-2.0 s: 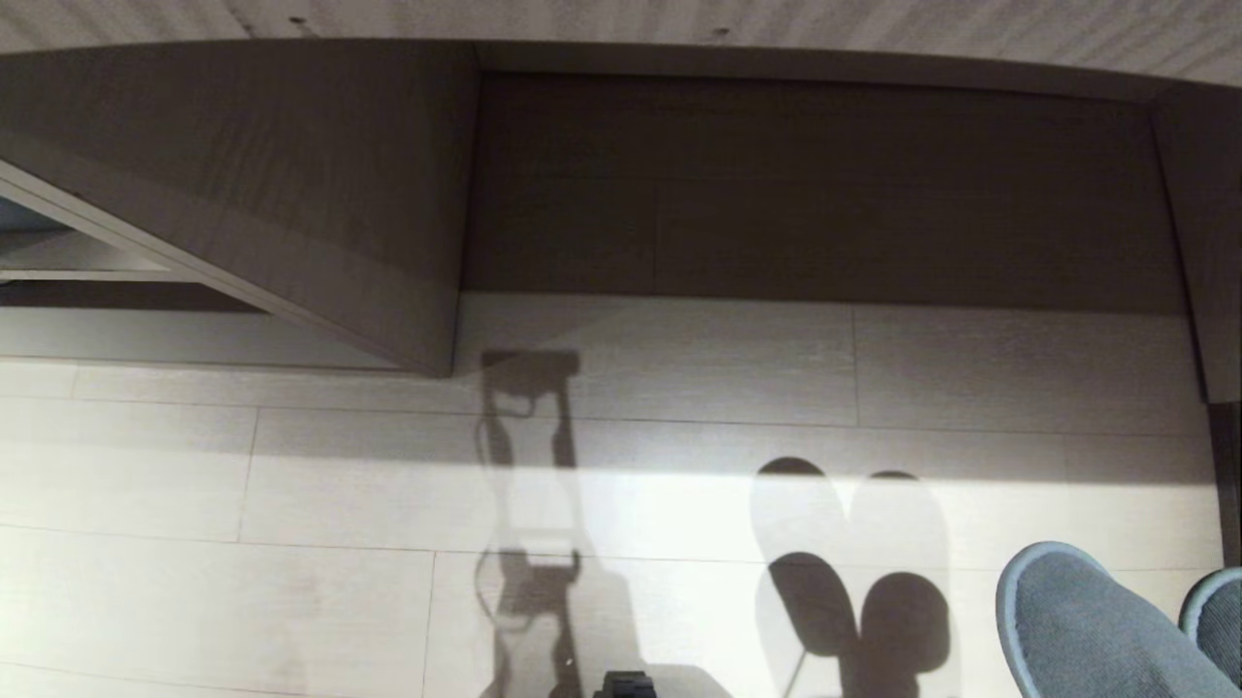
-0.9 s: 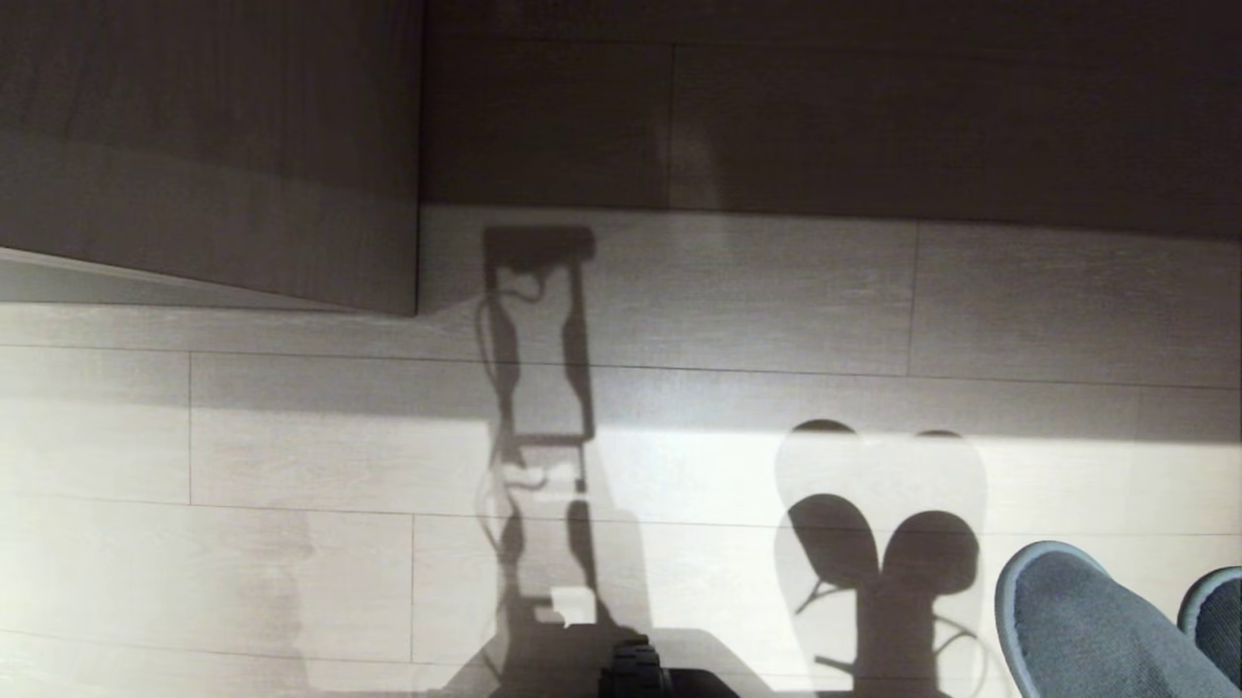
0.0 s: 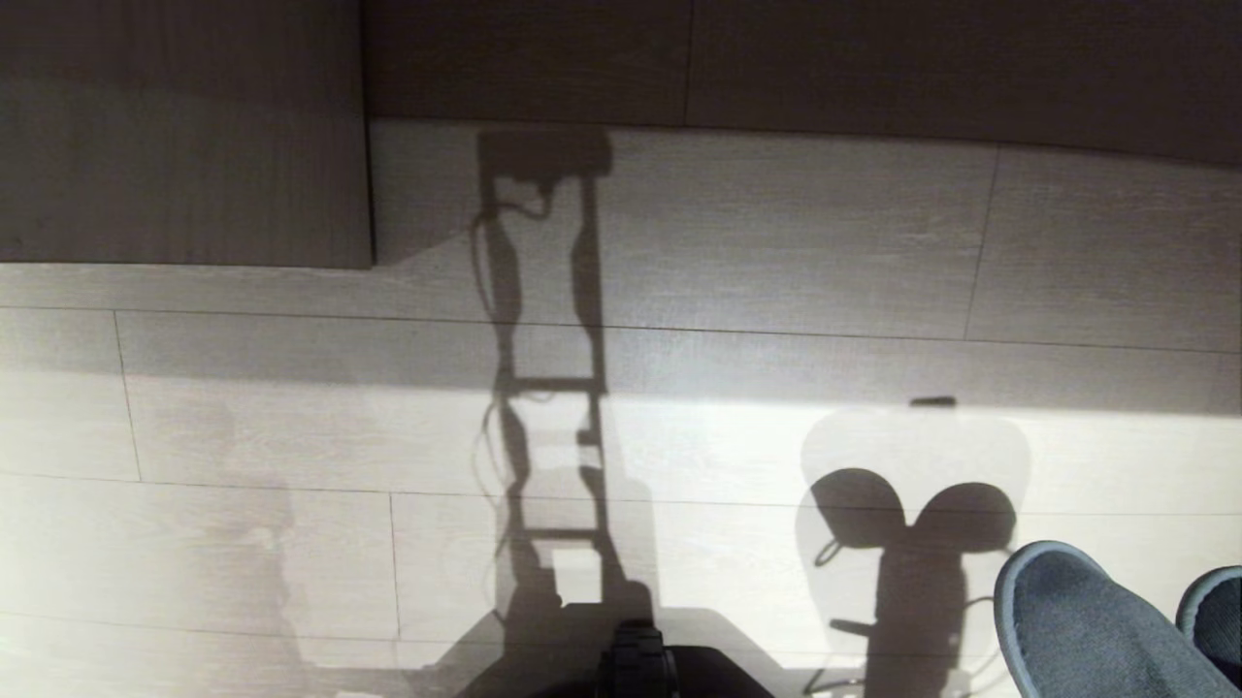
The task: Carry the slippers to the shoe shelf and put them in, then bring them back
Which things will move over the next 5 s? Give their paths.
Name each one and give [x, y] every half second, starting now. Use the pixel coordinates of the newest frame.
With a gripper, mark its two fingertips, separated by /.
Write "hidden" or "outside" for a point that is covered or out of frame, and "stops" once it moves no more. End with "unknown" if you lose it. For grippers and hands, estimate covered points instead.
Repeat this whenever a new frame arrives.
left gray slipper: [1106, 655] [1106, 655] [1106, 655] [1139, 614] [1160, 512] [1104, 387] [1048, 262] [1005, 139] [990, 77] [980, 52] [968, 45]
right gray slipper: [1226, 632] [1226, 632] [1226, 631] [1226, 630] hidden hidden [1199, 302] [1145, 171] [1120, 103] [1104, 76] [1087, 68]
robot's right gripper: outside outside outside outside outside [1202, 404]/[1206, 404] [1116, 247]/[1120, 247] [1069, 132]/[1072, 132] [1059, 65]/[1062, 65] [1047, 32]/[1050, 32] [1034, 34]/[1038, 34]

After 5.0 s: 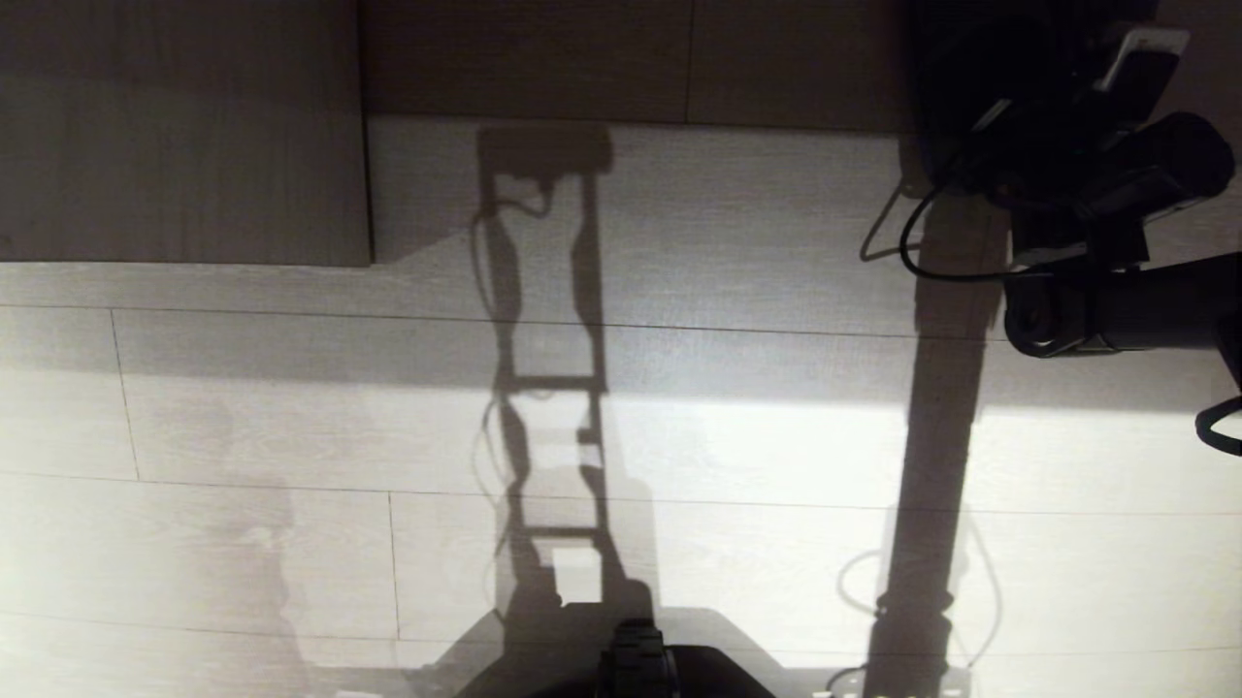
left gray slipper: [968, 45] [958, 55] [952, 62] [948, 67] stops
right gray slipper: [1087, 68] [1074, 77] [1069, 81] [1067, 83] [1067, 90] [1075, 91] [1068, 86] [1059, 82] stops
robot's right gripper: [1034, 34]/[1038, 34] [1021, 44]/[1024, 44] [1009, 48]/[1026, 48] [973, 53]/[1048, 53] [981, 44]/[1082, 45] [982, 62]/[1095, 54] [1003, 59]/[1126, 49] [1001, 75]/[1126, 61] [999, 134]/[1123, 119] [1058, 168]/[1200, 153] [1106, 300]/outside

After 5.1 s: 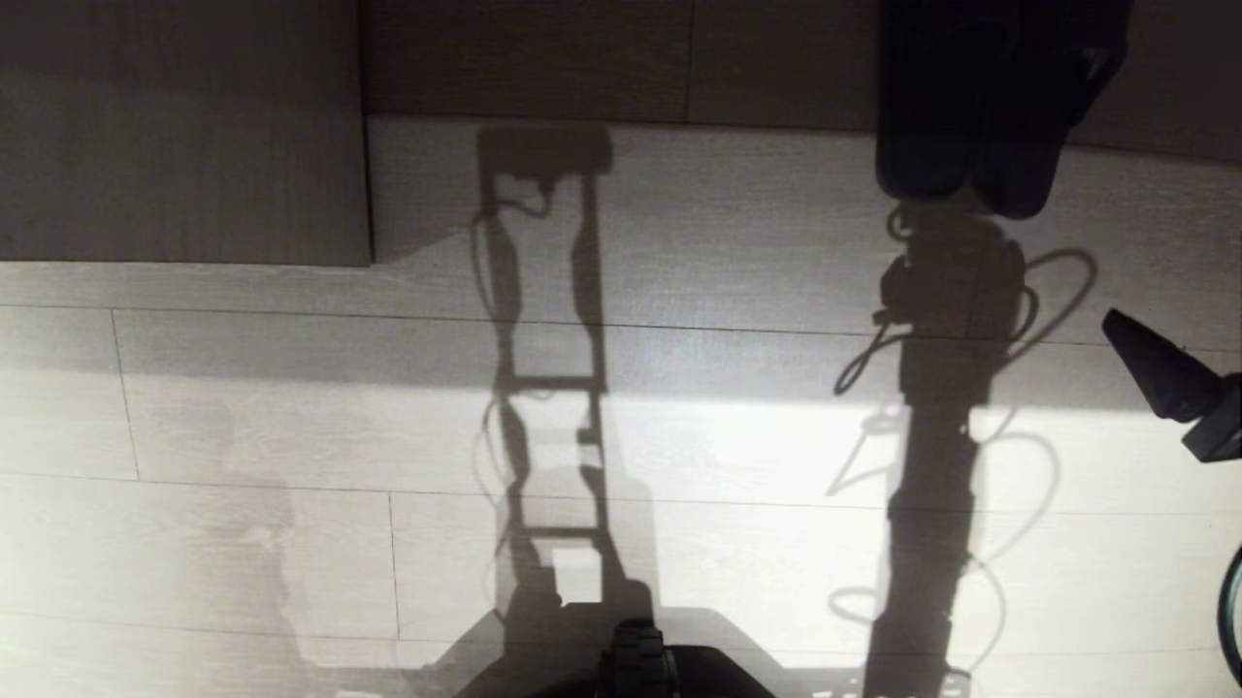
left gray slipper: [943, 70] [943, 70] [943, 70] [943, 70] [943, 70] [943, 70] [912, 91] [867, 138] [831, 190] [803, 237] [784, 279]
right gray slipper: [1054, 85] [1052, 85] [1052, 85] [1050, 85] [1050, 85] [1050, 85] [1017, 109] [961, 158] [914, 207] [879, 251] [853, 290]
robot's right gripper: [1114, 324]/outside [1180, 532]/outside outside outside outside stops

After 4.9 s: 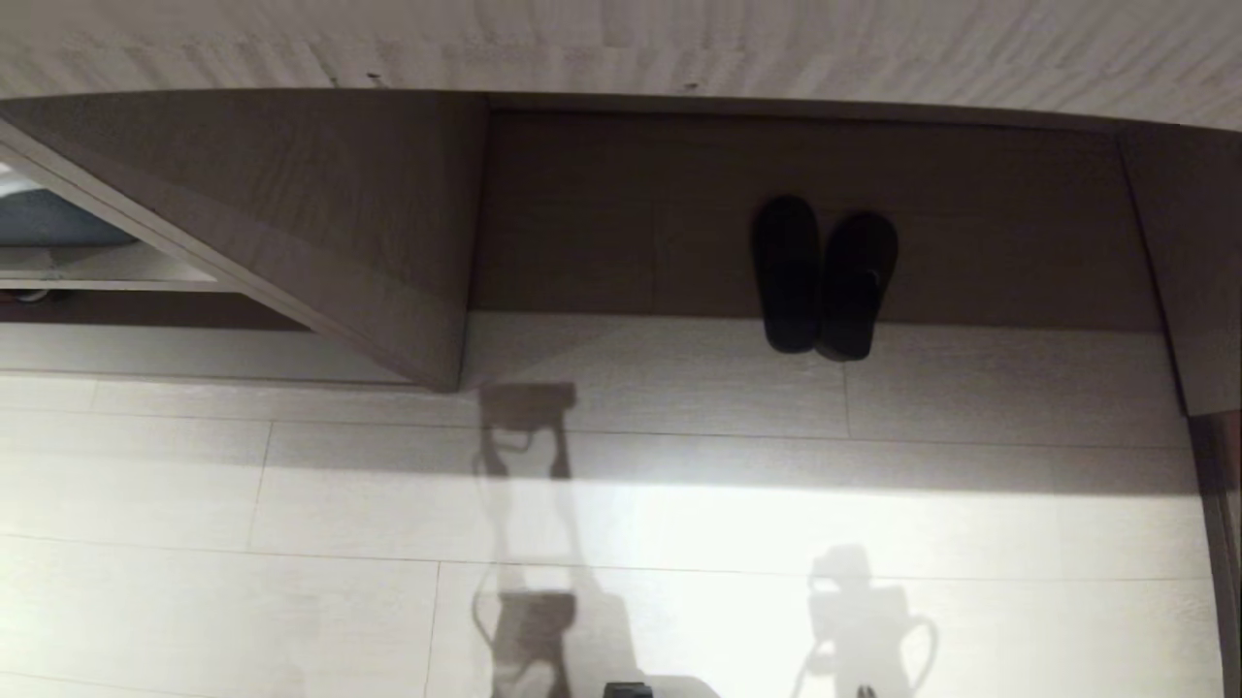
left gray slipper: [786, 273] [771, 312] [759, 347] [750, 381] [743, 414] [737, 445] [732, 478] [730, 511] [729, 537] stops
right gray slipper: [856, 285] [834, 321] [817, 357] [805, 389] [794, 422] [787, 453] [781, 484] [778, 518] [775, 544] stops

